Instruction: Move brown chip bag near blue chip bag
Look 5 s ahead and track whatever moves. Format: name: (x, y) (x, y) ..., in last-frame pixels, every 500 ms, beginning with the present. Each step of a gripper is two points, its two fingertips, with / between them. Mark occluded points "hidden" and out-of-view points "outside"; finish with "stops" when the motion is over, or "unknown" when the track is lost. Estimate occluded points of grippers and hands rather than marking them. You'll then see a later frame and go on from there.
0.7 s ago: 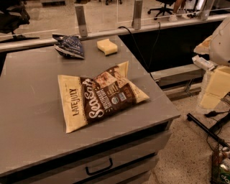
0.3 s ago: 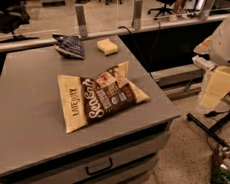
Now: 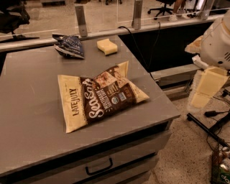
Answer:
robot gripper: (192, 110)/(186, 50) (160, 108)/(148, 53) (139, 108)/(121, 56) (126, 110)/(105, 63) (118, 115)/(98, 76) (114, 114)/(101, 85) (113, 112)/(103, 88) (112, 110)/(104, 89) (112, 107)/(105, 88) (112, 103)/(106, 86) (112, 102)/(107, 86)

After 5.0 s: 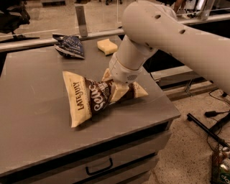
brown chip bag: (101, 93) (106, 78) (109, 70) (113, 65) (120, 56) (122, 47) (118, 43) (111, 39) (109, 40) (108, 41) (104, 42)
robot gripper: (112, 102)/(107, 86) (117, 87)/(111, 70) (120, 78)/(114, 61) (122, 72)/(117, 56) (129, 63)/(124, 47) (131, 55)/(125, 40) (127, 50)/(121, 36) (120, 46)/(115, 32) (117, 46)/(113, 33) (114, 48)/(112, 34) (111, 50)/(109, 36)

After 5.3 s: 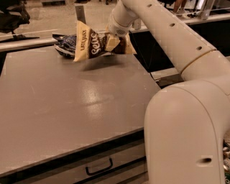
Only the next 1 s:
brown chip bag: (102, 43) (104, 47) (104, 50)
robot gripper: (108, 51)/(107, 37) (109, 55)/(106, 33) (110, 62)/(105, 23)

